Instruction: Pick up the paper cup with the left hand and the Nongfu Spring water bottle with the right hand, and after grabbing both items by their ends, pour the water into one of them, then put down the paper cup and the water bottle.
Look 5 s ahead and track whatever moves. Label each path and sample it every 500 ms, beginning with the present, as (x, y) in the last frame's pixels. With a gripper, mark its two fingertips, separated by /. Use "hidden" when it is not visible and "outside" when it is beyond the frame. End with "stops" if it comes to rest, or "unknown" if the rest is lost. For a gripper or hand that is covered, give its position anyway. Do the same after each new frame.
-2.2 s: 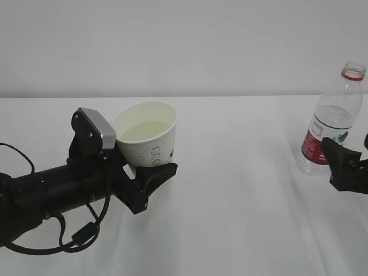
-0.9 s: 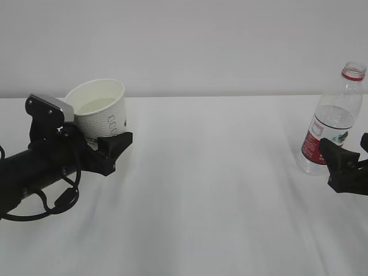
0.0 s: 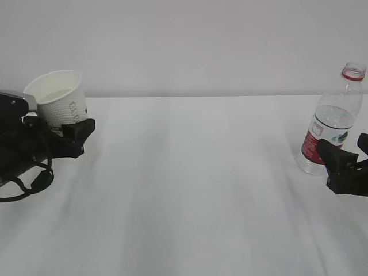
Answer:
white paper cup: (58, 102) (33, 98) (18, 97) (11, 96) (9, 95) (9, 96) (13, 97) (17, 100) (22, 104) (25, 106) (30, 115)
robot's left gripper: (66, 119)/(88, 123) (41, 116)/(64, 119) (20, 116)/(44, 116) (15, 115)/(39, 115) (12, 115)/(37, 114) (12, 118)/(37, 116) (14, 110)/(38, 108) (20, 119)/(43, 117) (25, 121)/(47, 119) (28, 121)/(50, 119) (32, 132)/(54, 130)

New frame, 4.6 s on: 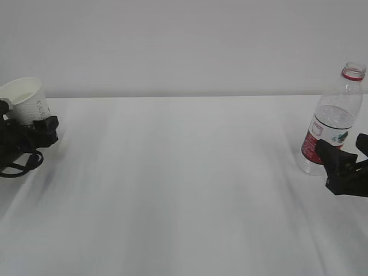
white paper cup: (25, 106) (30, 116) (30, 118) (31, 118) (28, 125) (28, 127) (28, 127) (27, 127) (24, 133) (26, 133) (28, 134)
robot's left gripper: (28, 122)/(50, 120) (33, 132)/(54, 130) (31, 131)/(58, 128) (27, 124)/(57, 122) (19, 130)/(50, 127) (18, 131)/(49, 128) (19, 138)/(51, 135) (19, 136)/(51, 133) (14, 142)/(46, 139) (16, 139)/(48, 136) (27, 155)/(57, 153)

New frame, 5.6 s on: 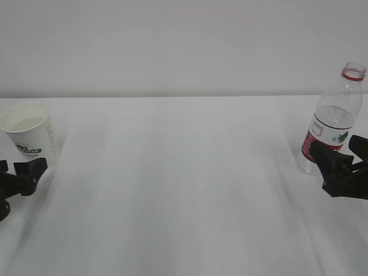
robot's left gripper: (7, 167)/(41, 163) outside/(19, 122) outside/(8, 107) outside outside outside outside stops
robot's right gripper: (315, 150)/(349, 144) (314, 150)/(348, 144) (329, 122)/(365, 115) (346, 94)/outside (355, 88)/outside outside outside outside outside outside outside

